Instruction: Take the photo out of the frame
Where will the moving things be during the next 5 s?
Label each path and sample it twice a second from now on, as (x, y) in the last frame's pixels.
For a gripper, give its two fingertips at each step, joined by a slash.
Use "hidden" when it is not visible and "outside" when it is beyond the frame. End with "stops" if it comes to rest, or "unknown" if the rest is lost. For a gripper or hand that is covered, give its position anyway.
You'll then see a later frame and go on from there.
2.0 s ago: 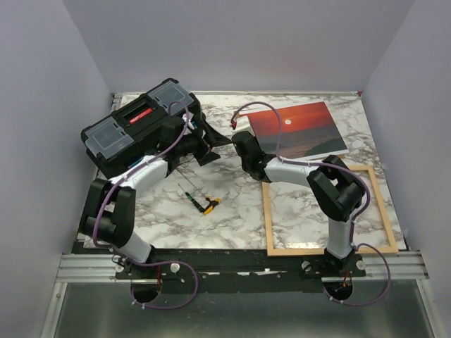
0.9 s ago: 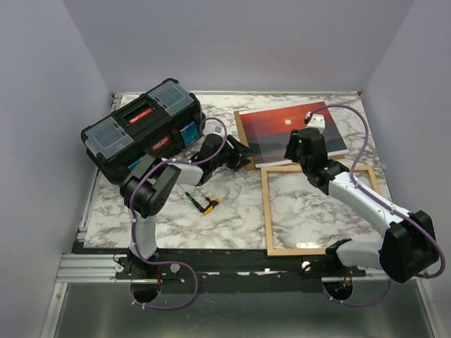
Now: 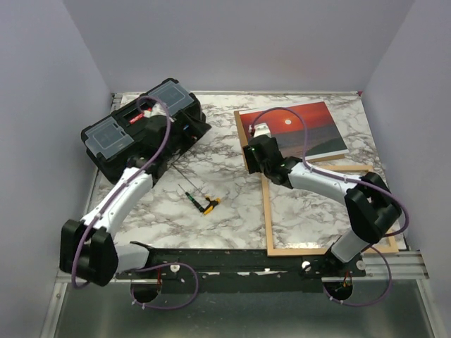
sunset photo print: (292, 132) (292, 132) (292, 132) (292, 132) (292, 132) (290, 133) (279, 136) (275, 138) stops
robot's left gripper: (197, 139)/(211, 127) (172, 144)/(189, 133) (173, 151)/(189, 140) (172, 151)/(188, 140) (172, 151)/(187, 140) (174, 153)/(189, 142) (173, 151)/(188, 140) (172, 147)/(188, 136) (171, 146)/(187, 136) (164, 144)/(179, 133) (163, 145)/(178, 134)
robot's right gripper: (252, 162)/(268, 157) (249, 163)/(260, 157) (250, 162)/(259, 157) (253, 163)/(260, 158) (256, 160)/(259, 158) (253, 156)/(253, 156) (241, 144)/(241, 144) (233, 141)/(242, 136) (227, 171)/(243, 159) (233, 169)/(242, 160) (238, 162)/(242, 157)

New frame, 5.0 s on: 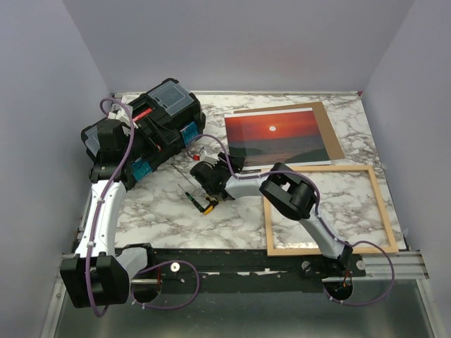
sunset photo print: (275, 138) (273, 137) (242, 117) (231, 72) (255, 59) (299, 61) (308, 120) (298, 127) (298, 133) stops
robot's left gripper: (163, 145)/(178, 134) (163, 147)/(178, 136) (162, 147)/(176, 136) (162, 147)/(176, 136) (168, 141)/(181, 131) (181, 134)/(195, 126) (178, 137)/(192, 129) (175, 138)/(188, 129) (175, 139)/(188, 130) (170, 140)/(186, 132) (165, 148)/(183, 147)
robot's right gripper: (238, 163)/(243, 157) (239, 155)/(239, 155) (240, 116)/(240, 116) (235, 80)/(235, 80) (307, 58)/(307, 58) (326, 59)/(326, 59) (274, 131)/(274, 131) (262, 136)/(262, 136) (263, 149)/(265, 148) (242, 149)/(260, 138) (268, 139)/(292, 133)

